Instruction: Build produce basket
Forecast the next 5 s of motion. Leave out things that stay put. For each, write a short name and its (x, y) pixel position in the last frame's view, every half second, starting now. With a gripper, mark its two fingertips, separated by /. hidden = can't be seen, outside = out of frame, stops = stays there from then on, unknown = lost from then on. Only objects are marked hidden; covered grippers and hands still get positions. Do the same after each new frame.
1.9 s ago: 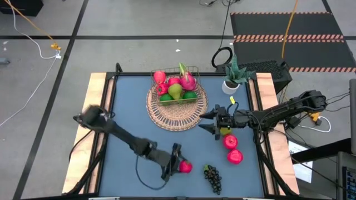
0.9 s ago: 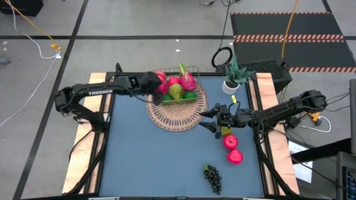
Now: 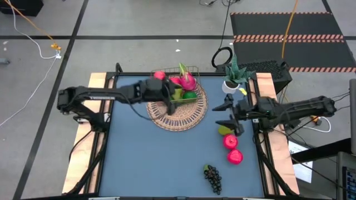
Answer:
green pear: (225, 129) (225, 129) (225, 129) (225, 129) (226, 128) (226, 128) (210, 102) (194, 80) (180, 72) (176, 74) (173, 75)
robot's left gripper: (182, 87)/(186, 101) (218, 104)/(219, 118) (225, 117)/(225, 128) (225, 121)/(225, 132) (230, 119)/(230, 130) (229, 123)/(229, 130) (226, 119)/(226, 126) (192, 69)/(196, 76) (174, 67)/(178, 71) (176, 68)/(184, 77) (208, 117)/(207, 132)
robot's right gripper: (216, 121)/(212, 110) (222, 118)/(220, 107) (221, 118)/(219, 106) (221, 118)/(219, 106) (221, 118)/(219, 106) (222, 118)/(219, 106) (222, 119)/(220, 107) (226, 125)/(222, 112) stops

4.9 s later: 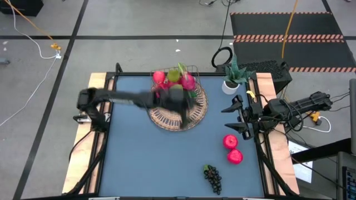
red pomegranate: (230, 142) (230, 142) (230, 143) (230, 144) (231, 146) (232, 136) (229, 125) (213, 109) (203, 99) (198, 94) (192, 89)
robot's left gripper: (201, 106)/(201, 120) (228, 124)/(228, 137) (232, 131)/(229, 145) (231, 133)/(228, 147) (232, 138)/(228, 151) (233, 137)/(231, 147) (230, 119)/(230, 131) (211, 101)/(213, 112) (195, 83)/(201, 93) (184, 79)/(190, 89) (202, 87)/(207, 102)
robot's right gripper: (226, 125)/(222, 113) (227, 125)/(222, 113) (226, 126)/(222, 114) (225, 126)/(220, 114) (224, 126)/(220, 114) (224, 126)/(220, 114) (224, 127)/(219, 115) (227, 129)/(222, 117) (231, 133)/(225, 121) (230, 132)/(225, 120) (227, 128)/(223, 115)

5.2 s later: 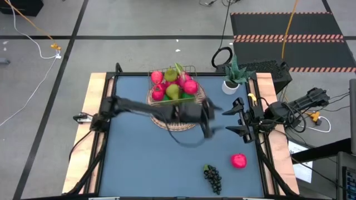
red pomegranate: (239, 161) (238, 161) (238, 161) (239, 160) (239, 159) (240, 159) (239, 158) (241, 158) (246, 154) (247, 149) (248, 146)
bunch of dark grapes: (212, 178) (212, 178) (212, 178) (212, 178) (212, 179) (212, 179) (213, 178) (217, 170) (216, 148) (199, 123) (185, 96)
robot's left gripper: (223, 108)/(225, 125) (242, 145)/(239, 160) (240, 154)/(236, 170) (237, 153)/(234, 168) (235, 152)/(234, 160) (227, 146)/(225, 153) (216, 180)/(209, 184) (218, 170)/(215, 173) (216, 152)/(216, 153) (203, 124)/(203, 125) (187, 84)/(187, 85)
robot's right gripper: (227, 128)/(223, 115) (226, 129)/(223, 116) (226, 129)/(222, 116) (225, 129)/(222, 116) (225, 129)/(222, 116) (206, 125)/(208, 114) (206, 129)/(207, 117) (206, 133)/(207, 122) (210, 135)/(210, 123) (214, 136)/(214, 124) (217, 133)/(218, 121)

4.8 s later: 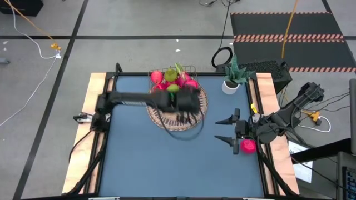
red pomegranate: (248, 146) (248, 146) (248, 146) (248, 146) (248, 146) (248, 146) (249, 148) (251, 153) (253, 155) (251, 160) (249, 166)
bunch of dark grapes: (189, 108) (181, 84) (181, 82) stops
robot's left gripper: (193, 101)/(193, 102) (184, 83)/(184, 84) (192, 82)/(193, 91) (222, 107)/(222, 120) (242, 136)/(240, 152) (235, 135)/(237, 150) (236, 140)/(238, 156) (232, 143)/(233, 158) (232, 143)/(233, 158) (231, 143)/(232, 158) (229, 143)/(230, 159)
robot's right gripper: (215, 135)/(216, 123) (217, 132)/(218, 120) (218, 131)/(219, 120) (226, 122)/(227, 111) (223, 130)/(225, 120) (236, 135)/(240, 126) (247, 143)/(252, 134) (242, 153)/(248, 142) (247, 158)/(252, 147) (241, 153)/(247, 142) (247, 168)/(249, 156)

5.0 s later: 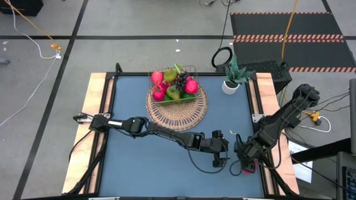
red pomegranate: (249, 166) (255, 172) (261, 176) (257, 174) (248, 167) (243, 158) (238, 154) (236, 155) (232, 154) (228, 151) (225, 153)
robot's left gripper: (229, 143)/(230, 159) (228, 144)/(229, 160) (230, 143)/(232, 159) (229, 144)/(230, 159) (234, 155)/(231, 170) (233, 152)/(232, 166) (232, 145)/(232, 160) (236, 148)/(234, 164) (233, 147)/(233, 162) (223, 141)/(225, 156) (227, 143)/(228, 159)
robot's right gripper: (247, 168)/(249, 156) (250, 174)/(254, 163) (263, 178)/(266, 167) (262, 179)/(263, 170) (240, 161)/(238, 151) (239, 155)/(237, 145) (239, 156)/(237, 146) (236, 159)/(234, 148) (235, 158)/(232, 147) (231, 155)/(229, 144) (229, 158)/(226, 147)

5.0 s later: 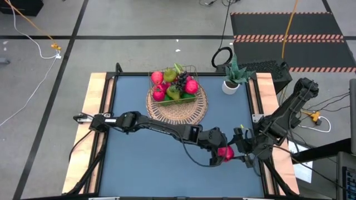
red pomegranate: (225, 153) (215, 136) (204, 120) (192, 106) (177, 94) (163, 83) (162, 85) stops
robot's left gripper: (227, 143)/(228, 159) (226, 144)/(226, 159) (210, 124)/(212, 136) (184, 90)/(188, 101) (164, 77)/(171, 88) (160, 75)/(168, 87) (164, 76)/(172, 89) (150, 83)/(157, 93) (139, 93)/(140, 95) (137, 96)/(137, 97) (137, 99)/(137, 99)
robot's right gripper: (229, 158)/(226, 147) (227, 157)/(223, 146) (221, 147)/(220, 132) (217, 125)/(223, 111) (217, 124)/(223, 110) (216, 121)/(223, 107) (215, 121)/(220, 106) (223, 111)/(224, 104) (223, 122)/(223, 122) (234, 121)/(234, 121) (232, 120)/(232, 120)

